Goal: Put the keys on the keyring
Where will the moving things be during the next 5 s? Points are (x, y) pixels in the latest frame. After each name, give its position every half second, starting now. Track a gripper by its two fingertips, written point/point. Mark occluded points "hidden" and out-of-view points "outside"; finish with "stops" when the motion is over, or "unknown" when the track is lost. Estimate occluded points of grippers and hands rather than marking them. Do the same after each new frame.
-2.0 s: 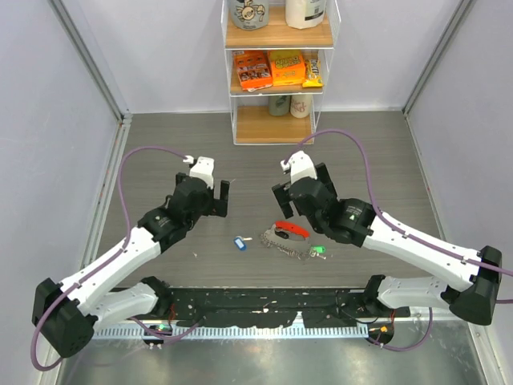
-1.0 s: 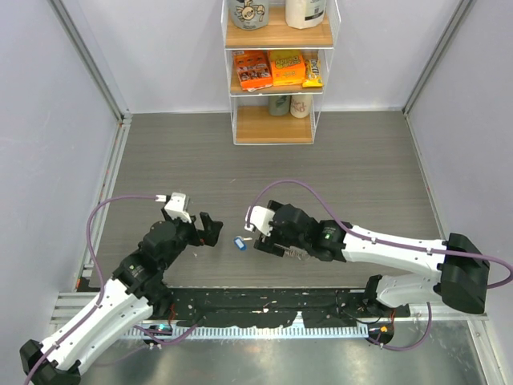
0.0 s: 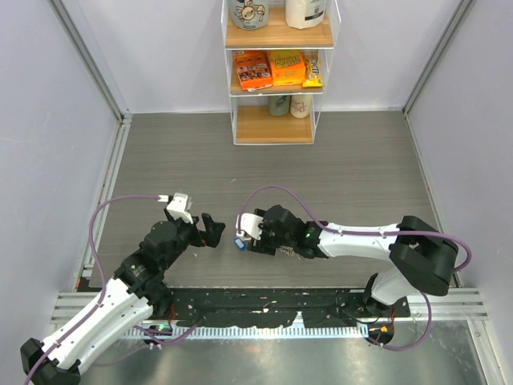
red-handled metal keyring holder: (287, 239) (287, 239) (287, 239) (289, 239) (288, 240) (277, 244) (260, 260) (256, 264) (261, 268) (262, 274) (257, 271)
key with green tag: hidden (318, 252) (318, 252) (318, 252) (318, 252) (304, 248) (269, 267) (258, 279) (266, 294) (265, 302) (257, 299)
robot's left gripper: (198, 218)/(223, 223) (200, 218)/(224, 223) (200, 219)/(225, 224) (200, 218)/(225, 224) (202, 218)/(226, 224) (224, 221)/(242, 236) (241, 231)/(247, 254) (250, 249)/(249, 268) (259, 257)/(258, 268) (262, 262)/(262, 262) (258, 259)/(258, 259)
robot's right gripper: (259, 243)/(263, 222) (262, 243)/(264, 227) (261, 238)/(263, 228) (261, 233)/(261, 233) (259, 231)/(259, 230) (258, 239)/(258, 239) (263, 250)/(263, 249) (258, 253)/(258, 253) (260, 257)/(260, 257) (262, 261)/(262, 261) (264, 263)/(263, 258)

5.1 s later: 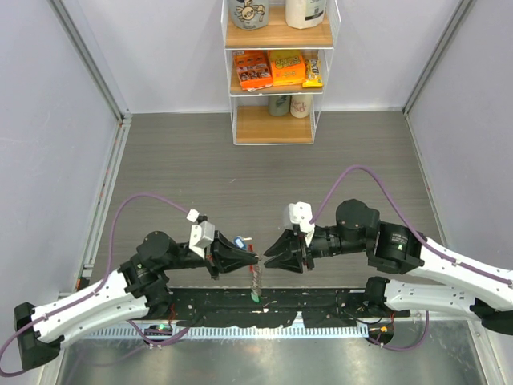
red-handled metal keyring holder: (255, 269) (254, 271) (250, 268) (248, 268) (246, 269) (243, 270) (241, 270) (246, 271) (261, 276) (271, 289) (276, 306)
key with green tag: (255, 297) (259, 297) (251, 298) (247, 294) (242, 294) (242, 297) (240, 298) (241, 296) (255, 299) (269, 310) (279, 326)
robot's left gripper: (257, 257)/(257, 257) (251, 256)/(251, 256) (249, 255)/(249, 255) (246, 256)/(246, 256) (243, 256)/(243, 256) (243, 257)/(243, 257) (241, 258)/(241, 258) (244, 253)/(243, 262) (243, 247)/(240, 268) (241, 245)/(244, 263) (242, 249)/(245, 267)
robot's right gripper: (265, 264)/(265, 254) (264, 265)/(263, 254) (257, 270)/(256, 260) (252, 264)/(251, 256) (249, 264)/(248, 259) (247, 264)/(246, 259) (244, 262)/(244, 261) (246, 262)/(246, 262) (266, 266)/(266, 266) (275, 282)/(275, 281) (284, 304)/(283, 304)

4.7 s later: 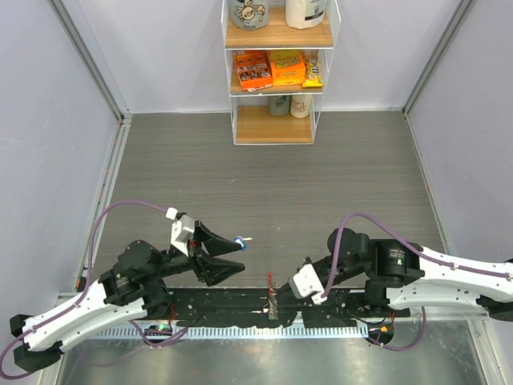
red-handled metal keyring holder: (273, 297) (279, 313) (276, 289) (279, 279) (280, 273) (281, 271) (281, 272) (282, 273) (280, 282) (272, 284) (271, 282)
key with green tag: (273, 315) (283, 334) (279, 309) (272, 300) (275, 296) (279, 295) (280, 296) (281, 295) (278, 303) (267, 304) (263, 304)
robot's left gripper: (241, 246)/(245, 264) (243, 251)/(246, 270) (240, 242)/(249, 258) (226, 233)/(242, 240) (223, 235)/(239, 237) (227, 239)/(240, 240) (233, 237)/(237, 238) (235, 237)/(235, 237) (245, 235)/(245, 235) (249, 250)/(249, 250) (236, 230)/(236, 230)
robot's right gripper: (277, 293)/(277, 293) (284, 307)/(284, 306) (280, 285)/(280, 285) (287, 269)/(287, 269) (286, 265)/(286, 265) (288, 265)/(288, 265) (287, 265)/(287, 265) (288, 265)/(288, 265) (286, 273)/(286, 273) (277, 280)/(277, 280) (277, 273)/(277, 273)

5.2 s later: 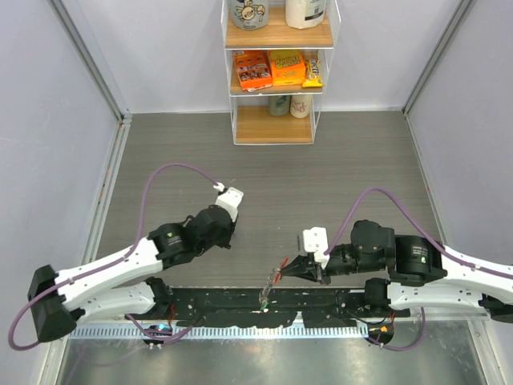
red-handled metal keyring holder: (273, 281) (274, 280) (272, 291) (270, 303) (267, 314) (261, 312) (258, 317) (251, 310) (249, 307) (258, 303) (258, 292)
key with blue tag: hidden (251, 240) (256, 256) (258, 278) (256, 296) (252, 301) (246, 303) (248, 303) (247, 303) (252, 299) (254, 288)
key with green tag: (264, 305) (270, 301) (271, 312) (275, 324) (272, 333) (262, 335) (266, 336) (252, 332) (253, 326) (270, 324) (260, 313)
robot's left gripper: (232, 227)/(232, 227) (249, 235)/(249, 235) (258, 261)/(258, 261) (257, 278)/(257, 278) (256, 288)/(256, 288) (250, 294)/(250, 294) (248, 296)/(248, 297) (246, 301)/(246, 301) (243, 303)/(243, 303) (247, 298)/(247, 298) (252, 289)/(251, 291)
robot's right gripper: (281, 272)/(281, 271) (280, 275)/(280, 275) (279, 289)/(279, 289) (277, 303)/(276, 303) (271, 309)/(271, 308) (265, 307)/(265, 307) (257, 305)/(256, 305) (254, 302)/(254, 301) (254, 297)/(254, 297) (258, 290)/(258, 290) (260, 279)/(259, 279)

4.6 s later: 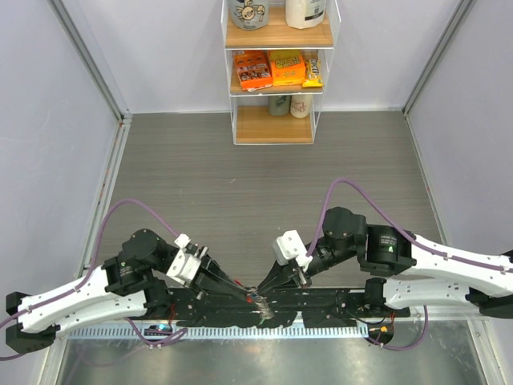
red-handled metal keyring holder: (256, 299) (258, 290) (261, 280) (260, 275) (255, 272) (251, 273) (248, 273) (254, 277) (256, 278) (258, 286) (256, 287)
key with blue tag: (252, 295) (255, 286) (259, 276) (258, 270) (256, 267) (251, 267) (248, 268) (254, 269) (257, 275) (258, 282) (257, 282)
key with green tag: (263, 319) (260, 312) (257, 304) (260, 301) (255, 295) (249, 297) (242, 296) (254, 307) (257, 301) (255, 309) (254, 311)
robot's left gripper: (248, 296)/(248, 296) (254, 285)/(253, 289) (255, 256)/(254, 275) (248, 246)/(248, 267) (252, 247)/(251, 268) (252, 254)/(251, 267) (251, 262)/(251, 262) (256, 264)/(256, 264) (254, 268)/(254, 268) (258, 278)/(258, 278) (257, 278)/(257, 278)
robot's right gripper: (258, 288)/(258, 287) (261, 276)/(261, 276) (267, 267)/(267, 267) (264, 266)/(264, 266) (259, 265)/(259, 265) (256, 262)/(256, 262) (254, 264)/(254, 264) (257, 266)/(257, 254) (270, 271)/(270, 250) (271, 278)/(271, 260) (265, 280)/(264, 268)

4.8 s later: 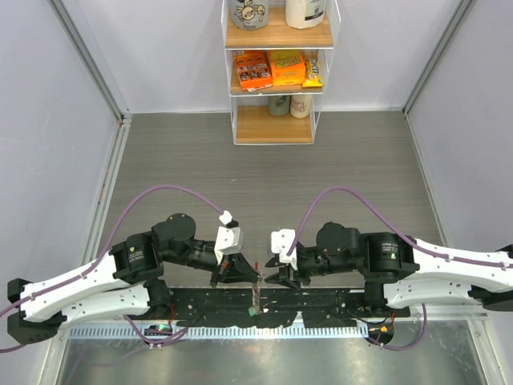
red-handled metal keyring holder: (256, 287) (256, 287) (255, 286) (257, 284) (258, 282) (261, 277) (261, 272) (259, 261) (261, 254) (258, 251) (258, 258)
key with blue tag: (257, 282) (256, 282) (256, 282) (254, 280) (255, 276) (258, 274) (257, 269) (252, 257) hidden hidden hidden
key with green tag: (253, 310) (254, 311) (255, 311) (255, 308) (260, 307) (265, 300) (264, 295) (259, 288) (262, 288) (259, 282) (260, 295)
robot's left gripper: (257, 278)/(257, 278) (257, 278)/(257, 278) (255, 278)/(255, 278) (251, 270)/(250, 280) (252, 267)/(251, 278) (255, 272)/(255, 272) (255, 271)/(255, 271) (251, 253)/(251, 253) (249, 243)/(250, 243) (244, 241)/(244, 241) (244, 247)/(244, 247)
robot's right gripper: (266, 280)/(266, 266) (260, 280)/(260, 269) (258, 277)/(258, 276) (261, 275)/(261, 275) (262, 271)/(262, 271) (263, 268)/(263, 267) (261, 260)/(261, 259) (255, 248)/(255, 247) (250, 241)/(250, 241) (243, 238)/(243, 237) (242, 240)/(242, 240)

